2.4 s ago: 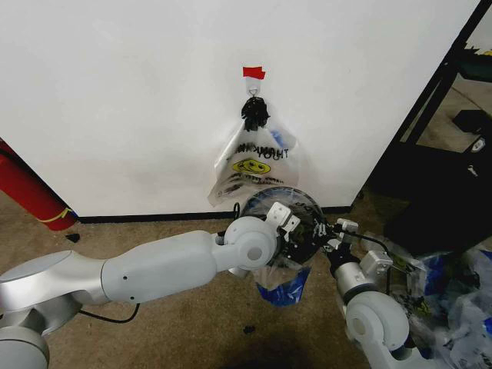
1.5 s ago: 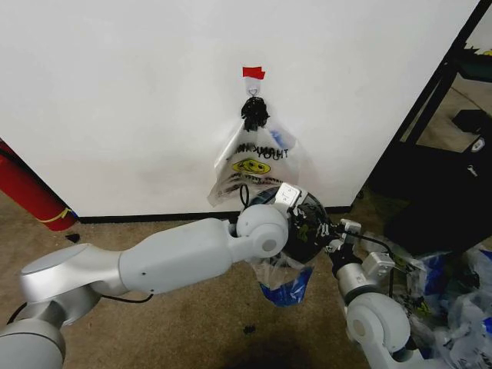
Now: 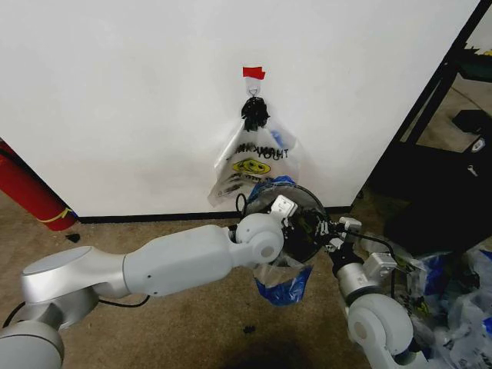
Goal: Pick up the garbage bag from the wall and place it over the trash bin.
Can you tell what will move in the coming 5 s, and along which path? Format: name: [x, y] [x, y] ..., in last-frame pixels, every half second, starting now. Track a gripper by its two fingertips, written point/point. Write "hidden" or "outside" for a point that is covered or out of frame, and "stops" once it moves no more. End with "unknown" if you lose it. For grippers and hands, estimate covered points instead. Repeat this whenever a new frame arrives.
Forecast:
clear plastic bag with blue handles: [283, 239] [279, 239] [274, 236] [281, 238] [287, 237] [293, 236] [295, 235] stops
round black-rimmed trash bin: [281, 234] [278, 233] [274, 234] [280, 238] [286, 237] [292, 236] [294, 235] stops
robot's left gripper: [284, 219]/[285, 220] [284, 223]/[284, 223] [279, 224]/[279, 224] [288, 225]/[288, 226] [292, 211]/[302, 215] [249, 210]/[276, 213] [246, 235]/[273, 235] [253, 241]/[274, 240] [262, 244]/[267, 244] [261, 242]/[261, 242] [251, 239]/[251, 239]
robot's right gripper: [317, 210]/[317, 210] [316, 209]/[315, 209] [312, 209]/[312, 209] [316, 216]/[315, 216] [322, 217]/[321, 217] [330, 221]/[330, 221] stops

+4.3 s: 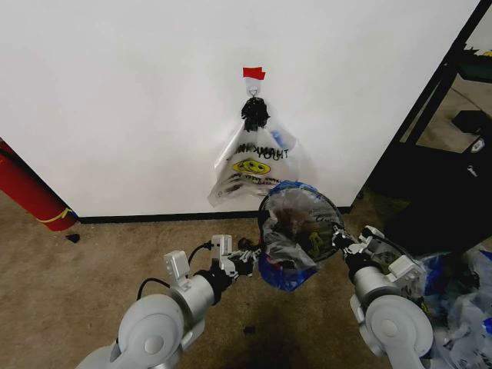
clear plastic bag with blue handles: [297, 234] [295, 232] [294, 231] [294, 233] [294, 234] [288, 238] [276, 241] stops
round black-rimmed trash bin: [296, 234] [295, 233] [293, 232] [292, 233] [292, 234] [287, 237] [275, 241] stops
robot's left gripper: [263, 243]/[263, 243] [252, 238]/[253, 238] [251, 248]/[251, 248] [253, 256]/[253, 256] [236, 249]/[247, 248] [222, 215]/[250, 219] [224, 199]/[253, 202] [228, 202]/[255, 203] [235, 212]/[261, 213] [247, 217]/[260, 217] [248, 211]/[248, 211]
robot's right gripper: [334, 222]/[334, 222] [333, 223]/[333, 223] [332, 223]/[332, 223] [331, 224]/[330, 224] [333, 224]/[333, 223] [325, 226]/[325, 225] [309, 220]/[309, 220] stops

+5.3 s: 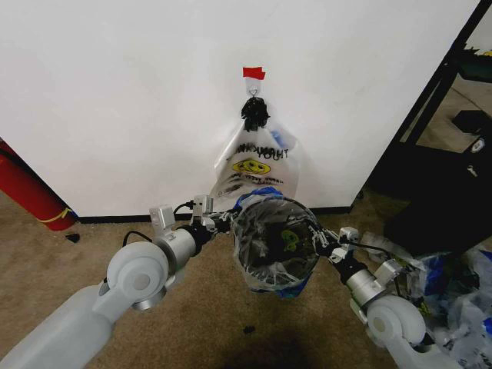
clear plastic bag with blue handles: [275, 242] [271, 243] [272, 241] [274, 241] [275, 242] [270, 246] [264, 251] [258, 259] [254, 267] [256, 269] [258, 269]
round black-rimmed trash bin: [275, 244] [273, 244] [273, 239] [273, 239] [274, 239] [269, 243] [263, 249] [257, 256] [254, 264] [256, 267] [258, 267]
robot's left gripper: [240, 209]/[240, 209] [231, 208]/[231, 208] [231, 209]/[231, 209] [225, 214]/[229, 213] [202, 210]/[220, 208] [170, 198]/[201, 199] [122, 219]/[159, 216] [110, 242]/[148, 235] [109, 241]/[147, 233] [109, 241]/[147, 233] [116, 242]/[153, 235]
robot's right gripper: [306, 219]/[306, 219] [305, 217]/[305, 217] [308, 213]/[308, 213] [308, 213]/[308, 213] [309, 216]/[309, 215] [320, 224]/[320, 223] [308, 227]/[307, 227] [286, 239]/[286, 239] [287, 244]/[283, 241] [296, 250]/[280, 244] [306, 253]/[284, 247]

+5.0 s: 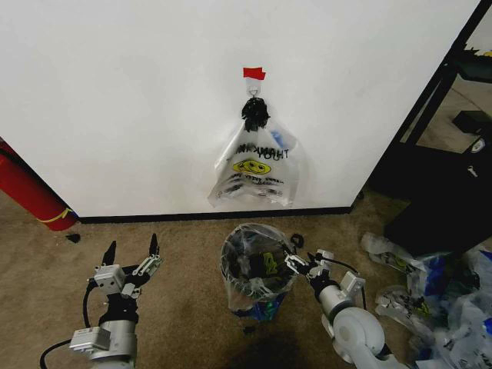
robot's left gripper: [116, 242]/[153, 235] [135, 238]/[172, 235] [202, 228]/[233, 245] [241, 224]/[259, 250] [258, 217]/[274, 243] [267, 210]/[283, 234] [276, 207]/[292, 231] [262, 212]/[282, 236] [191, 200]/[222, 207] [115, 234]/[153, 228] [111, 237]/[154, 231]
robot's right gripper: [306, 253]/[284, 247] [298, 251]/[277, 246] [303, 247]/[281, 244] [301, 248]/[279, 246] [305, 248]/[283, 246] [305, 249]/[282, 248] [302, 242]/[277, 250] [309, 244]/[284, 251] [342, 236]/[315, 237] [384, 244]/[347, 243] [391, 247]/[349, 246]

